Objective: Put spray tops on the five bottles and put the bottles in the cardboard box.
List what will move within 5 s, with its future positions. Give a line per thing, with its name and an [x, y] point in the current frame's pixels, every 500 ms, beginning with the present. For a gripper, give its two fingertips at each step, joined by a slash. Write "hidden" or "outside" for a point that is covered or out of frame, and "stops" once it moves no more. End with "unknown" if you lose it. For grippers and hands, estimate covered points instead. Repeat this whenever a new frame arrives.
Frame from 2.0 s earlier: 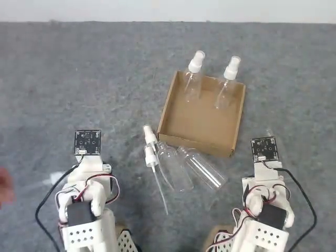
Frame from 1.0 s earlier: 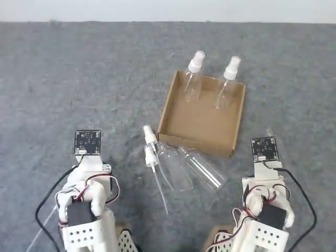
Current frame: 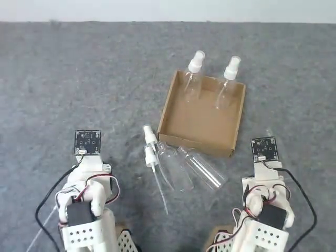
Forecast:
left gripper: [94, 164]/[100, 164] [94, 164]/[100, 164] [94, 164]/[100, 164] [94, 164]/[100, 164] [94, 164]/[100, 164] [94, 164]/[100, 164] [94, 164]/[100, 164] [94, 164]/[100, 164] [94, 164]/[100, 164] [87, 170]/[93, 171] [56, 172]/[64, 176]

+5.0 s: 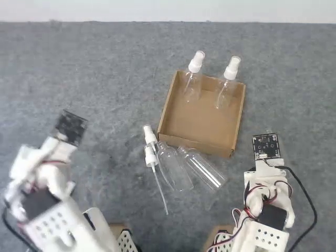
left gripper: [56, 172]/[64, 176] [54, 177]/[66, 184] [56, 186]/[69, 194] [59, 190]/[68, 195] [55, 165]/[63, 170] [75, 142]/[83, 144] [96, 140]/[104, 143] [98, 142]/[106, 144] stops
right gripper: [256, 166]/[262, 166] [256, 166]/[262, 166] [256, 166]/[262, 166] [256, 166]/[262, 166] [257, 165]/[263, 165] [262, 160]/[270, 159] [281, 141]/[298, 135] [271, 143]/[297, 134] [269, 149]/[297, 143] [276, 150]/[299, 147] [282, 143]/[302, 141]

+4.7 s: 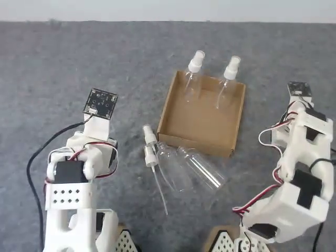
white spray top with tube: hidden hidden hidden [78, 94] [88, 79] [109, 81] [129, 96] [139, 111] [140, 112] [140, 114] [139, 115]
clear plastic bottle: hidden hidden hidden hidden [156, 149] [156, 149] [157, 145] [158, 136] [157, 132] [154, 133] [153, 135]
left gripper: [99, 143]/[107, 145] [99, 143]/[107, 145] [88, 109]/[98, 109] [62, 72]/[79, 66] [64, 57]/[82, 51] [87, 58]/[105, 52] [112, 69]/[129, 66] [123, 84]/[138, 81] [124, 86]/[140, 84] [113, 84]/[129, 83] [92, 86]/[108, 84]
right gripper: [279, 150]/[299, 149] [284, 139]/[304, 136] [250, 137]/[271, 127] [171, 161]/[188, 144] [149, 153]/[168, 133] [137, 150]/[157, 127] [138, 148]/[157, 123] [140, 139]/[158, 114] [138, 132]/[157, 110] [136, 133]/[154, 112] [134, 135]/[152, 116]

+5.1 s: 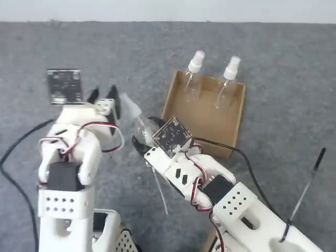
white spray top with tube: [138, 117] [142, 122] [145, 125] [151, 97] [157, 88] [170, 97] [188, 80] [185, 84] [187, 91] [186, 95] [186, 96]
clear plastic bottle: [152, 138] [152, 138] [153, 138] [157, 111] [163, 102] [174, 110] [189, 94] [186, 96] [187, 101] [187, 104] [186, 105]
left gripper: [98, 87]/[114, 85] [114, 92]/[130, 92] [108, 86]/[127, 87] [123, 108]/[151, 116] [132, 120]/[166, 135] [133, 119]/[164, 135] [124, 118]/[141, 123] [117, 117]/[120, 117] stops
right gripper: [133, 137]/[150, 118] [134, 138]/[151, 118] [134, 137]/[151, 118] [137, 106]/[160, 93] [140, 93]/[167, 84] [150, 99]/[177, 91] [170, 78]/[196, 74] [169, 81]/[194, 78] [173, 89]/[196, 86] [173, 94]/[197, 90] [172, 94]/[196, 91]

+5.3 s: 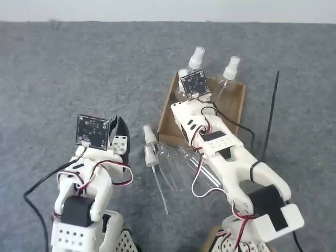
white spray top with tube: [155, 174] [155, 174] [155, 174] [155, 174] [155, 174] [155, 174] [155, 174] [155, 174] [155, 174] [155, 174] [141, 177]
clear plastic bottle: [175, 167] [175, 167] [175, 167] [175, 167] [175, 167] [175, 167] [175, 167] [175, 167] [174, 168] [174, 168] [160, 176]
right gripper: [172, 94]/[196, 91] [173, 94]/[197, 92] [174, 99]/[199, 95] [175, 101]/[200, 97] [175, 103]/[211, 96] [176, 87]/[216, 82] [183, 92]/[223, 84] [197, 145]/[227, 130] [193, 174]/[216, 158] [193, 178]/[213, 161] [189, 174]/[207, 161]

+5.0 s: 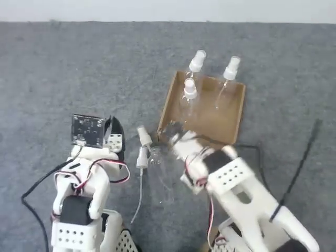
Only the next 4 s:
white spray top with tube: [141, 177] [141, 177] [141, 177] [127, 174] [123, 163] [119, 162] [115, 162] [114, 162] [94, 157]
clear plastic bottle: [160, 176] [173, 175] stops
clear plastic bottle: hidden [233, 143] [295, 148] [300, 151] [302, 140] hidden hidden hidden hidden
left gripper: [110, 115]/[114, 116] [111, 128]/[121, 129] [131, 150]/[145, 154] [131, 155]/[141, 159] [128, 142]/[138, 145] [123, 142]/[133, 145] [118, 142]/[128, 144] [116, 143]/[126, 145] [103, 136]/[113, 138]
right gripper: [189, 174]/[207, 161] [225, 150]/[243, 139] [284, 150]/[304, 143] [289, 154]/[309, 149] [291, 145]/[312, 140] [292, 143]/[313, 138] stops

